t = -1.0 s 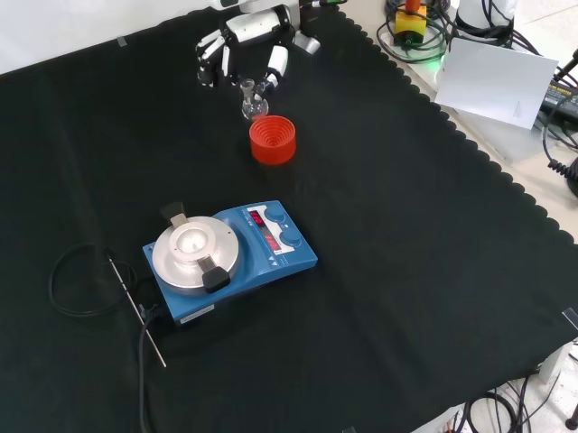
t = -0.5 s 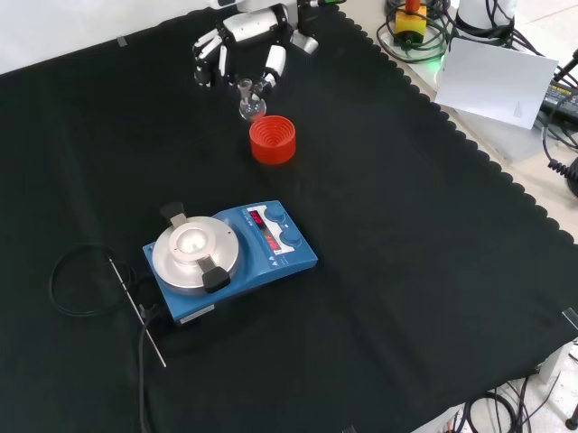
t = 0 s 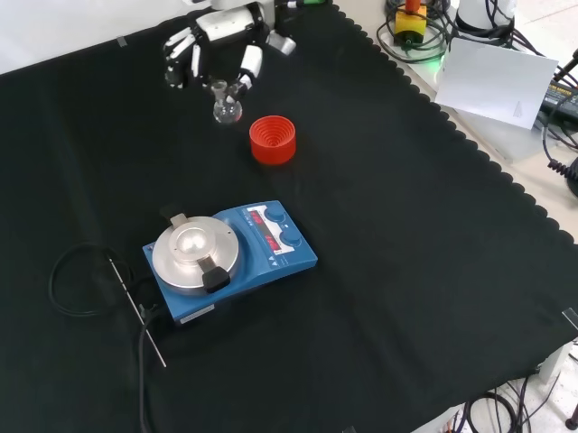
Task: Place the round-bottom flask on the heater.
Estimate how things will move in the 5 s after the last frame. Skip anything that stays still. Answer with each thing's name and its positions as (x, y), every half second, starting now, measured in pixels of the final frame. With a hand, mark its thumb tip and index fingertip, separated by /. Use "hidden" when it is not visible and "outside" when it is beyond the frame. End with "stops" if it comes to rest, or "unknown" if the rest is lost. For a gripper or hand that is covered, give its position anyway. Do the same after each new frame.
clear glass round-bottom flask: (226, 106) (211, 130) (198, 154) (193, 177) (190, 194) (187, 208) (186, 222) (187, 228) (188, 232) stops
white five-fingered robot hand: (228, 95)/(212, 88) (213, 120)/(195, 113) (201, 143)/(182, 137) (197, 166)/(177, 161) (193, 183)/(174, 179) (191, 197)/(171, 194) (190, 211)/(171, 208) (192, 218)/(172, 214) (194, 222)/(173, 219) (198, 223)/(174, 221) (196, 216)/(172, 217)

